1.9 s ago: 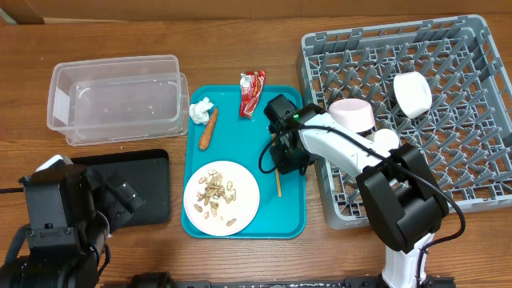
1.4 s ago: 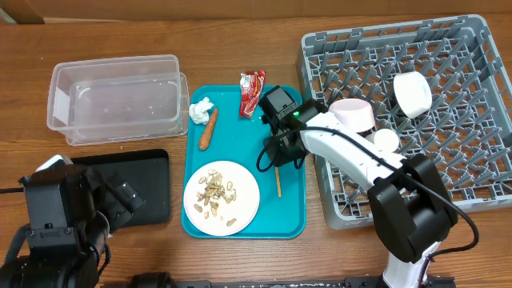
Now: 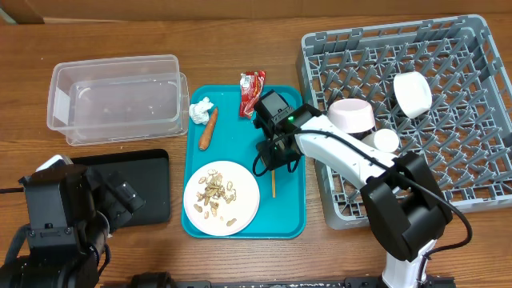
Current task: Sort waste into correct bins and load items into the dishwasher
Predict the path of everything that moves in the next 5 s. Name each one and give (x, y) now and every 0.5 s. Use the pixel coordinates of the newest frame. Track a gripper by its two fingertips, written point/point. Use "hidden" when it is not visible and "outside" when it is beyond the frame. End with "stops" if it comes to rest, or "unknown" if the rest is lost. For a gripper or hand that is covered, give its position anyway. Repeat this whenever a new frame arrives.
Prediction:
wooden chopstick: (273, 154) (273, 154) (270, 155) (268, 133) (318, 92) (322, 93) hidden hidden hidden hidden hidden
robot's right gripper: (267, 164)/(277, 159) (272, 169)/(278, 166) (276, 171)/(279, 169) (278, 155)/(278, 155) (327, 102)/(328, 102) (321, 118)/(339, 113) (290, 118)/(332, 99) (341, 139)/(393, 116) (430, 149)/(498, 146) (387, 150)/(437, 149) (376, 157)/(421, 156)

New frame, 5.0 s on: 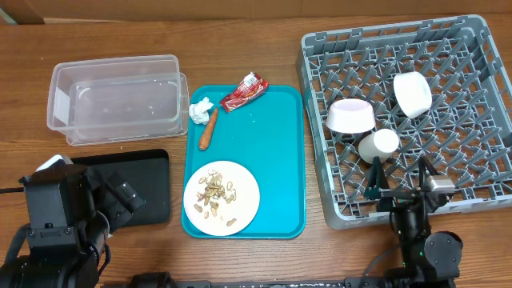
red wrapper: (244, 92) (244, 92) (244, 92) (244, 92) (244, 92) (244, 92) (243, 98) hidden hidden (247, 131) (243, 118)
robot's left gripper: (78, 217)/(124, 182) (78, 217)/(124, 182) (78, 217)/(124, 182) (129, 158)/(167, 132) (206, 108)/(242, 101) (230, 94)/(260, 99) (236, 98)/(251, 102) (251, 117)/(251, 117) (236, 101)/(255, 107) (221, 123)/(249, 134) (231, 133)/(231, 133)
robot's right gripper: (376, 157)/(421, 156) (367, 162)/(409, 160) stops

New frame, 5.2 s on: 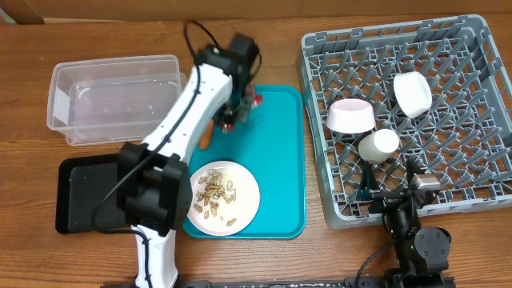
red wrapper: (242, 112) (156, 90) (133, 110) (126, 110) (126, 110) (126, 110) (122, 110) (106, 113) stops
crumpled white napkin: hidden (201, 110) (201, 110) (201, 110) (195, 105) (184, 94) (145, 104) (126, 102) stops
carrot: (208, 130) (208, 130) (208, 130) (208, 130) (209, 130) (210, 130) (210, 130) (210, 130) (212, 131) (212, 119) (204, 108)
robot's left gripper: (226, 120)/(226, 120) (147, 104)/(166, 98) (182, 94)/(210, 91) (196, 102)/(219, 104) (204, 111)/(204, 111) (186, 88)/(186, 88) (150, 95)/(189, 87) (208, 98)/(239, 103) (201, 129)/(225, 135) (208, 136)/(212, 137) (171, 89)/(181, 88)

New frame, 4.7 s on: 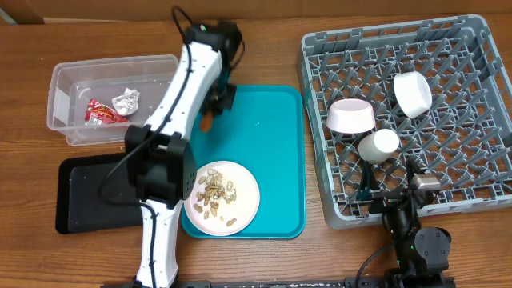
carrot: (210, 110) (199, 106) (200, 106) (201, 106) (205, 106) (216, 104) (212, 100) (201, 98) (150, 138) (140, 169) (139, 192)
robot's left gripper: (205, 112)/(212, 113) (146, 96)/(151, 94) (181, 96)/(205, 92) (193, 120)/(218, 117) (197, 119)/(214, 117) (214, 118)/(227, 117) (219, 124)/(225, 123) (200, 112)/(208, 112) (149, 157)/(157, 153) (134, 212)/(140, 203) (122, 187)/(153, 156)

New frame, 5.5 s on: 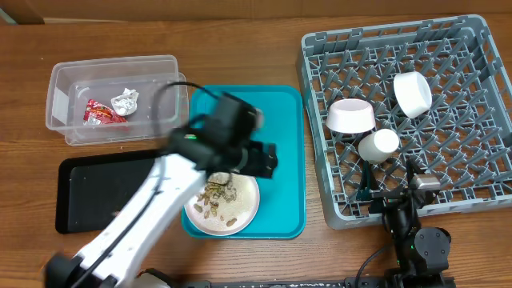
white plate: (222, 198) (224, 197) (227, 196) (230, 176) (233, 169) (231, 167) (230, 159) (216, 162) (180, 161) (150, 162) (139, 160)
peanut shells and rice: (215, 196) (218, 195) (222, 194) (224, 170) (227, 163) (226, 161) (224, 153) (208, 157) (175, 160) (144, 175) (135, 190)
robot's left gripper: (241, 160)/(275, 164) (253, 193)/(272, 201) (259, 189)/(269, 194) (261, 184)/(264, 186) (262, 181)/(266, 184) (262, 183)/(262, 184) (262, 171)/(262, 171) (244, 177)/(245, 177) (217, 153)/(218, 153) (178, 143)/(178, 143) (157, 153)/(157, 153)

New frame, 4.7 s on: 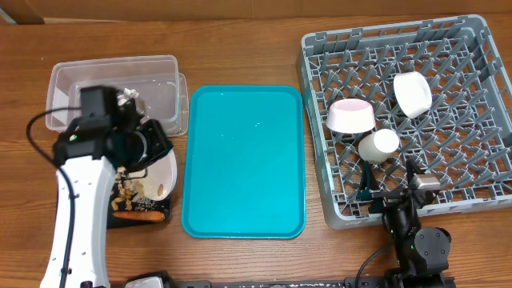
white plate: (142, 165) (138, 157) (128, 154) (132, 154) (193, 121) (267, 105) (326, 92) (330, 97) stops
robot's left gripper: (169, 147)/(169, 147) (144, 151)/(145, 151) (130, 158)/(130, 158) (136, 158)/(136, 158) (216, 110)/(217, 110) (328, 77)/(329, 77) (327, 88)/(334, 86) (295, 114)/(323, 106) (215, 147)/(260, 153) (198, 150)/(244, 167) (137, 149)/(188, 160)

